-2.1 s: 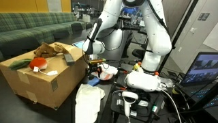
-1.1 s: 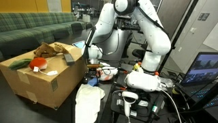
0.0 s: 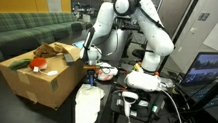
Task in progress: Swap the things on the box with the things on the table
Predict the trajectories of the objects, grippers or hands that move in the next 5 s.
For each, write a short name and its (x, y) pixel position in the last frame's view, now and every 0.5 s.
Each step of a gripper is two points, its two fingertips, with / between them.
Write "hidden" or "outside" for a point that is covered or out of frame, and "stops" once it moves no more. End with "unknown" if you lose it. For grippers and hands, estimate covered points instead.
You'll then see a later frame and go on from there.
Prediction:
blue sponge: (91, 80) (96, 78) (96, 68) (91, 59) (84, 54) (79, 52) (76, 51) (74, 51) stops
gripper: (93, 83)/(91, 83) (97, 79)/(95, 80) (96, 69)/(95, 70) (90, 59)/(89, 60) (82, 54)/(81, 54) (75, 52)/(74, 52) (70, 52)/(68, 52) (74, 52)/(69, 53) (78, 47)/(70, 49) (77, 45)/(69, 49) (73, 52)/(66, 57)

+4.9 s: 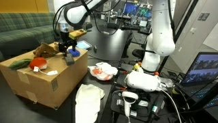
blue sponge: (74, 52) (74, 52) (75, 52) (76, 51) (77, 51) (78, 52) (78, 52) (78, 51) (77, 51) stops
dark grey eraser block: (69, 59) (67, 58) (67, 57) (72, 58) (79, 58) (86, 59) (94, 61) (98, 65) (95, 70) (91, 75) (91, 77)
red plush radish with green leaves: (30, 64) (30, 64) (30, 64) (30, 64) (31, 64) (34, 64) (37, 65) stops
brown plush animal: (50, 50) (50, 50) (50, 50) (50, 50) (51, 50) (52, 50) stops
gripper: (74, 51)/(66, 56) (71, 54)/(63, 59) (72, 55)/(64, 60) (71, 57)/(67, 59) (75, 58)/(73, 60) (80, 58)/(79, 60) (87, 58)/(85, 59) (95, 62)/(94, 64) (90, 69)/(88, 70) (87, 73)/(85, 74) (89, 71)/(84, 73)

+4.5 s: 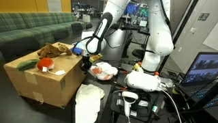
dark grey eraser block: (91, 74) (91, 76) (91, 78) (91, 80) hidden hidden hidden hidden hidden hidden (91, 80)
white towel: (88, 103) (88, 103) (88, 103) (88, 103) (88, 103) (87, 103) (87, 103) (87, 103) (92, 99) (93, 86) (90, 71)
gripper: (87, 73)/(85, 74) (89, 71)/(84, 73) (90, 72)/(85, 77) (92, 80)/(88, 86) (93, 90)/(89, 98) (92, 96)/(87, 104) (90, 97)/(86, 104) (88, 101)/(87, 103) (93, 95)/(93, 96) (94, 82)/(94, 82) (90, 65)/(90, 66)

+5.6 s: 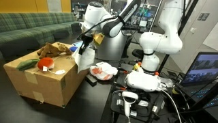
white towel: (84, 59) (80, 48) (74, 50) (68, 53) (65, 52) (64, 52) (63, 53) stops
gripper: (83, 52)/(82, 53) (80, 41)/(79, 42) (76, 42)/(75, 42) (68, 48)/(68, 48) (65, 45)/(65, 45) (68, 42)/(64, 44) (70, 38)/(62, 42) (66, 41)/(60, 46) (58, 49)/(52, 56) (53, 51)/(46, 58) (52, 49)/(45, 56)

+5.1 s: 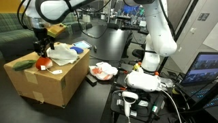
red plush radish with green leaves: (34, 64) (34, 64) (34, 64) (34, 64) (34, 64) (35, 64) (36, 64) (47, 67) (60, 70) (70, 72) (80, 74)
gripper: (52, 49)/(44, 56) (50, 47)/(42, 55) (49, 52)/(41, 61) (49, 56)/(43, 65) (47, 57)/(41, 65) (47, 59)/(42, 65) (46, 62)/(46, 64) (54, 63)/(55, 65) (71, 62)/(72, 64) (87, 65)/(88, 66) (96, 71)/(97, 72)

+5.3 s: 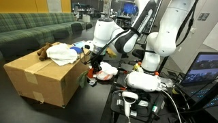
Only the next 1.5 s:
red plush radish with green leaves: (87, 76) (88, 86) (92, 91) (95, 91)
gripper: (93, 72)/(94, 73) (89, 70)/(91, 75) (88, 66)/(91, 74) (98, 61)/(100, 69)

